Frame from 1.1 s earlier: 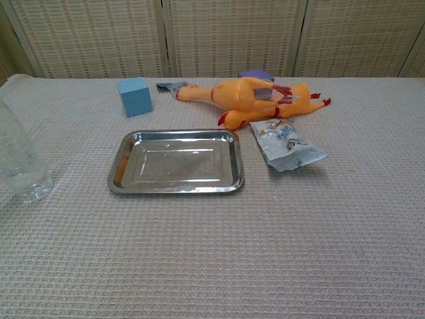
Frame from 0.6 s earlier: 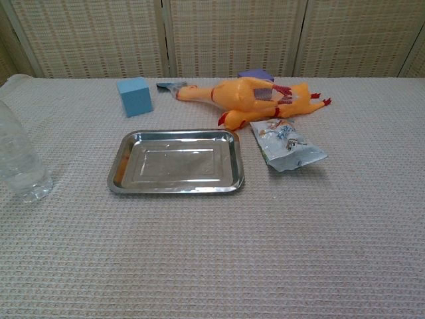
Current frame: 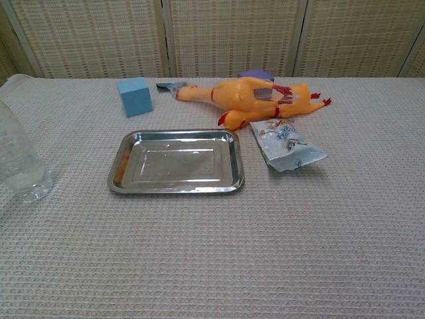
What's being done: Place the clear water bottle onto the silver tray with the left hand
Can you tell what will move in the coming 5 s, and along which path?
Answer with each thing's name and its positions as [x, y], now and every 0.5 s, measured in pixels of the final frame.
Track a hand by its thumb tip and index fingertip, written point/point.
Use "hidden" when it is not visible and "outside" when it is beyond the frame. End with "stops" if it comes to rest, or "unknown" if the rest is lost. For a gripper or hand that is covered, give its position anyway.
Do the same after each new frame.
clear water bottle: [12, 149] [12, 149] [13, 148] [11, 148] [11, 135] [19, 103] [26, 139] [38, 108] [19, 114] [10, 102] [37, 89]
left robot hand: outside [1, 169]/[3, 117] [20, 166]/[17, 118] [16, 163]/[21, 126] [13, 149]/[21, 119] [19, 118]/[27, 84] [31, 160]/[45, 126] [46, 139]/[63, 101] [39, 148]/[54, 109] outside [43, 116]/[57, 77]

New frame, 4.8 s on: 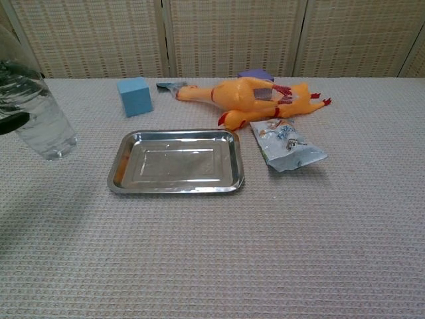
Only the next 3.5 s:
clear water bottle: [25, 92] [54, 85] [128, 100] [153, 117] [152, 120] [144, 122] [137, 121] [137, 121]
left robot hand: [29, 116]/[42, 76] [66, 115]/[79, 78] [136, 132]/[145, 97] [159, 142]/[163, 105] [155, 142]/[156, 98] [145, 148]/[146, 102] [117, 156]/[122, 104] [50, 165]/[65, 101]

